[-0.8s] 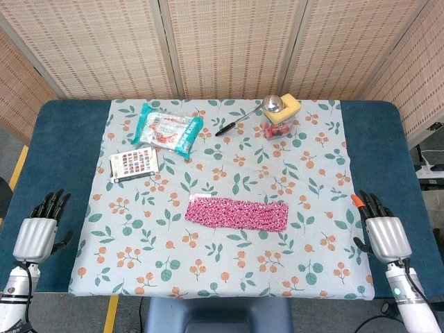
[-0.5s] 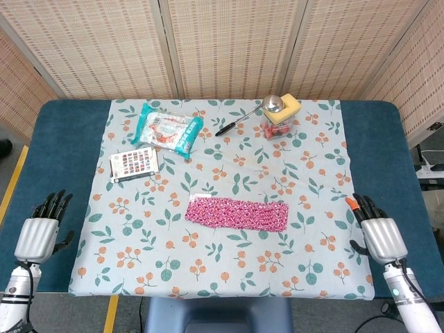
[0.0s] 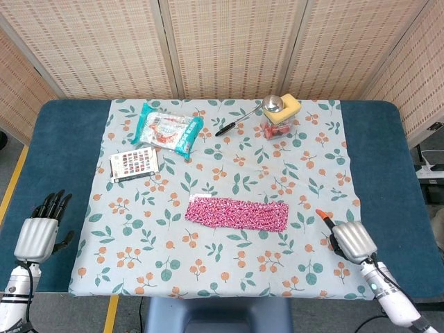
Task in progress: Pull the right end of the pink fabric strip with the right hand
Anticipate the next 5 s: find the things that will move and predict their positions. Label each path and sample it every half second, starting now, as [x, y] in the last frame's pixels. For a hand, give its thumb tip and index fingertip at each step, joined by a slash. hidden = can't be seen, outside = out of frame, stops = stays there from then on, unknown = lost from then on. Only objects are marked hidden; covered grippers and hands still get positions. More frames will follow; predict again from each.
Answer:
pink patterned playing card: [278, 217] [278, 217] [279, 217] [284, 217] [293, 223] [312, 246] [318, 253] stops
pink patterned playing card: [277, 218] [277, 218] [277, 218] [277, 218] [277, 218] [277, 218] [277, 218] [277, 218] [277, 216] [292, 203] [310, 199]
right robot hand: [332, 237]/[317, 210] [309, 237]/[292, 214] [301, 236]/[284, 215] [305, 237]/[289, 217] [315, 244]/[298, 224] [324, 252]/[312, 238] [312, 244]/[298, 228] [300, 236]/[286, 219] [293, 231]/[280, 215] [302, 219]/[296, 205] [322, 217]/[315, 199]

